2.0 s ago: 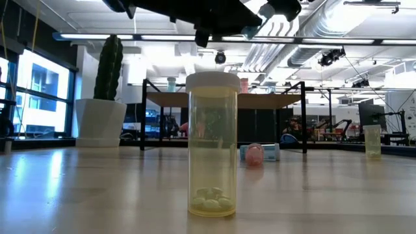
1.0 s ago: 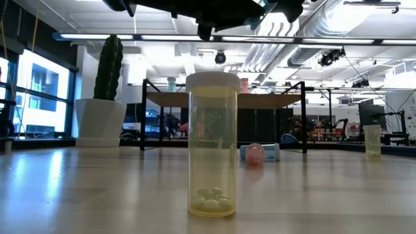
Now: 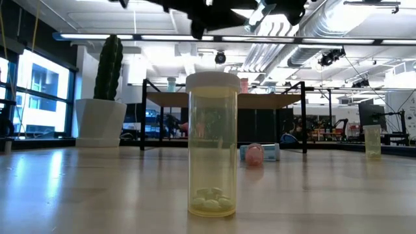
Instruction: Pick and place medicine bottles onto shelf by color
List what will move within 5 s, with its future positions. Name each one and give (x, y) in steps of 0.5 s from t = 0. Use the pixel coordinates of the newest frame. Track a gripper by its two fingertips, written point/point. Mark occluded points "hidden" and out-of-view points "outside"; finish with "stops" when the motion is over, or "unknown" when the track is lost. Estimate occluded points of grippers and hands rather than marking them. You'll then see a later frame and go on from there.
blue pill bottle: (259, 16) (265, 9) (286, 36) (276, 76) (276, 79) (275, 83) stops
robot's left gripper: (248, 23)/(255, 12) (210, 4)/outside (175, 8)/outside (170, 31)/(172, 21) (170, 30)/(172, 20) (170, 30)/(172, 20) (170, 31)/(172, 21) (170, 31)/(172, 21) (170, 32)/(172, 22) (169, 34)/(171, 24) (167, 40)/(169, 30)
robot's right gripper: (266, 4)/(263, 12) outside/(264, 2) (281, 39)/(285, 41) (274, 73)/(278, 75) (274, 80)/(278, 81) (273, 84)/(276, 85) (273, 84)/(277, 85) (271, 79)/(276, 81) (275, 58)/(280, 61) (297, 46)/(300, 52) (308, 22)/(299, 39)

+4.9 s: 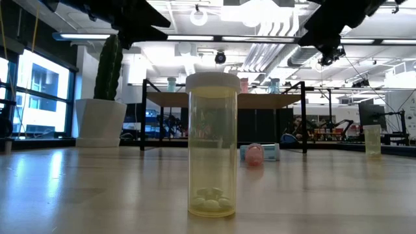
yellow pill bottle: (213, 144) (213, 144) (213, 144) (213, 144) (216, 144) (219, 144) (220, 144) (221, 144) (221, 143) (232, 122) (234, 55)
robot's left gripper: (168, 37)/(170, 26) (164, 34)/(163, 20) (160, 43)/(153, 22) (187, 25)/outside (220, 56)/(207, 30) (221, 85)/(204, 65) (231, 102)/(215, 86) (257, 116)/(251, 107) (247, 129)/(242, 127) (251, 115)/(249, 113) (245, 54)/(245, 49)
robot's right gripper: (304, 30)/(298, 44) (318, 0)/(300, 26) (304, 9)/(286, 34) (291, 19)/(277, 40) (268, 26)/(260, 41) (262, 30)/(256, 44) (262, 30)/(256, 44) (262, 29)/(256, 43) (262, 29)/(256, 43) (262, 28)/(256, 43) outside

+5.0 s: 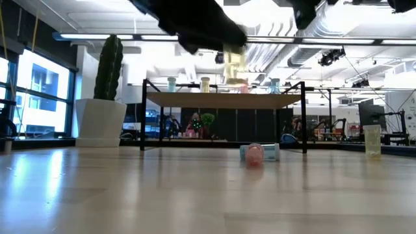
yellow pill bottle: (234, 55) (216, 33) (204, 43) (206, 68) (206, 76) (205, 83) stops
robot's left gripper: (245, 54)/(245, 49) (218, 25)/(220, 24) (203, 35)/(206, 33) (208, 68)/(211, 68) (207, 80)/(210, 80) (206, 82)/(209, 81) (203, 85)/(207, 85) (203, 85)/(207, 85) (202, 86)/(206, 85) (198, 87)/(204, 87) (196, 79)/(201, 78)
robot's right gripper: outside outside outside/(271, 13) (273, 4)/(269, 16) stops

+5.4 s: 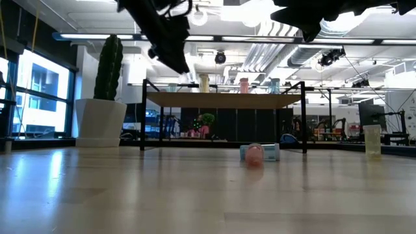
robot's left gripper: (182, 71)/(187, 71) (167, 70)/(174, 70) (158, 70)/(166, 68) (162, 80)/(170, 78) (161, 83)/(170, 82) (163, 92)/(171, 92) stops

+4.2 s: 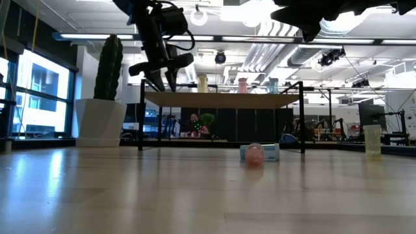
green pill bottle: hidden hidden hidden hidden hidden (169, 83) (166, 68) (167, 46) (166, 28) (174, 24) (174, 21)
robot's left gripper: (164, 91)/(172, 90) (166, 91)/(172, 90) (166, 91)/(172, 90) (164, 92)/(170, 91) (167, 91)/(172, 90) (162, 79)/(167, 79) (158, 64)/(162, 63) (160, 44)/(162, 40) (156, 28)/(154, 23) (168, 26)/(163, 24) (167, 22)/(162, 20)
robot's right gripper: (274, 3)/(270, 16) (274, 3)/(270, 16) (274, 3)/(270, 16) (274, 3)/(270, 16) (274, 3)/(270, 16) (274, 3)/(270, 16) (274, 2)/(270, 15) outside/(270, 9) outside outside/(232, 7) (228, 3)/(224, 12)

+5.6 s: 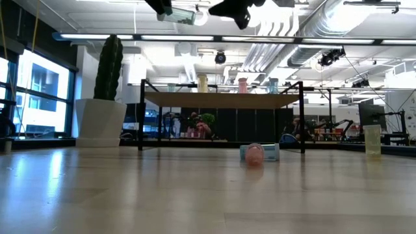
green pill bottle: (176, 16) (183, 7) hidden hidden hidden hidden hidden (215, 29) hidden hidden hidden
robot's left gripper: (169, 15)/(163, 15) outside/(174, 2) outside outside outside outside outside outside (192, 9)/(190, 3) outside outside
robot's right gripper: outside/(210, 12) outside/(206, 9) outside outside outside outside outside (222, 29)/(221, 36) (227, 12)/(223, 17) outside outside

